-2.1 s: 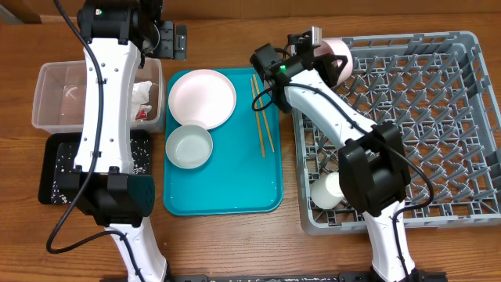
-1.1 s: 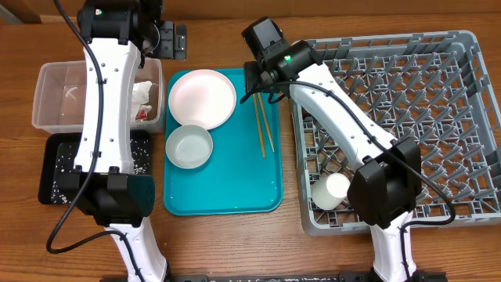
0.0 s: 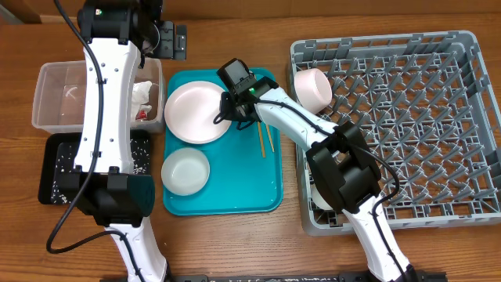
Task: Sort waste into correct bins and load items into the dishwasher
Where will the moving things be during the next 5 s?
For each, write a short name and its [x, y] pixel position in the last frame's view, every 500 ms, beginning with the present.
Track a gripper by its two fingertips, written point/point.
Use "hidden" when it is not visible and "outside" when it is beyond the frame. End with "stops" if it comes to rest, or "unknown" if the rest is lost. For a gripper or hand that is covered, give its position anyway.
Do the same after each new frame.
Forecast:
pink plate: [198, 112] [234, 74] [340, 17] [375, 48] [365, 74] [361, 79] stops
pale grey bowl: [186, 172] [185, 173] [185, 173] [185, 173] [185, 173] [185, 173] [185, 173] [190, 170] hidden hidden [353, 110]
robot's right gripper: [241, 121]/[241, 121] [279, 80]/[279, 80] [409, 30]/[410, 30] [409, 60]/[409, 60] [373, 75]/[409, 73] [294, 60]/[326, 63] [214, 159]/[236, 154] [221, 167]/[230, 164] [257, 146]/[257, 146] [353, 88]/[353, 88] [377, 113]/[377, 113]

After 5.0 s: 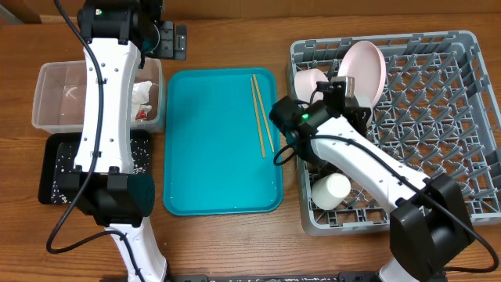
pale grey bowl: [353, 110] [344, 117] [352, 118] [347, 120] [335, 131] [324, 142] stops
robot's right gripper: [377, 113]/[377, 113] [367, 122]/[368, 122] [379, 116]/[379, 116] [372, 118]/[372, 118] [340, 136]/[356, 132] [293, 124]/[334, 119] [254, 100]/[281, 96] [261, 130]/[276, 126] [268, 135]/[274, 134] [269, 141]/[269, 141] [258, 125]/[271, 121]

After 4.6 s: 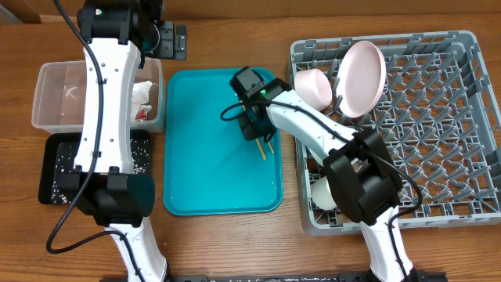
wooden chopstick: [250, 123] [255, 120] [261, 117] [263, 116] [263, 116] [263, 116] [263, 116] [262, 117] [259, 119] [257, 112] [304, 94]
robot's right gripper: [266, 138]/[267, 137] [257, 122]/[270, 118] [265, 114]/[277, 111] [267, 111]/[279, 108] [267, 106]/[276, 104] [262, 109]/[271, 106] [261, 112]/[270, 109] [261, 114]/[270, 111] [263, 124]/[269, 123] [262, 117]/[262, 117] [333, 99]/[333, 99]

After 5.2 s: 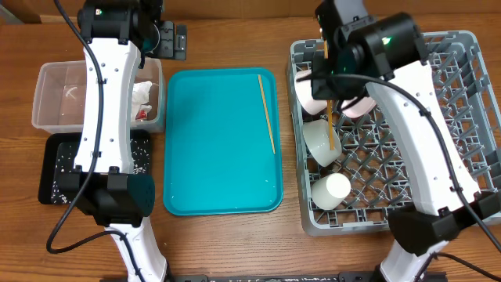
wooden chopstick: [328, 92] [355, 152] [351, 165] [349, 171] stops
wooden chopstick: [266, 114] [266, 114] [266, 114] [266, 114] [266, 114] [268, 111] [271, 103] [303, 121] [342, 145] [351, 162] [349, 164]
robot's right gripper: [342, 108]/[343, 108] [367, 154]/[369, 154] [337, 118]/[368, 118] [260, 108]/[283, 102] [266, 118]/[284, 113] [273, 124]/[274, 124] [278, 119]/[278, 119] [340, 108]/[340, 108] [363, 147]/[363, 147] [356, 145]/[397, 145] [392, 164]/[451, 172]

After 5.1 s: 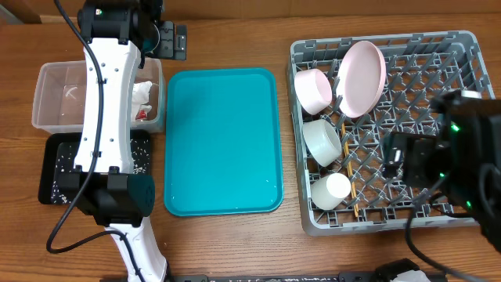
robot's left gripper: [137, 46]/[180, 48] [136, 46]/[180, 48] [136, 46]/[180, 48] [136, 46]/[180, 48] [136, 46]/[180, 48] [119, 23]/[168, 24] [119, 142]/[167, 141] [133, 163]/[177, 163] [136, 166]/[178, 166] stops
robot's right gripper: [400, 163]/[460, 174] [424, 133]/[477, 150] [370, 155]/[407, 160] [365, 161]/[401, 164] stops

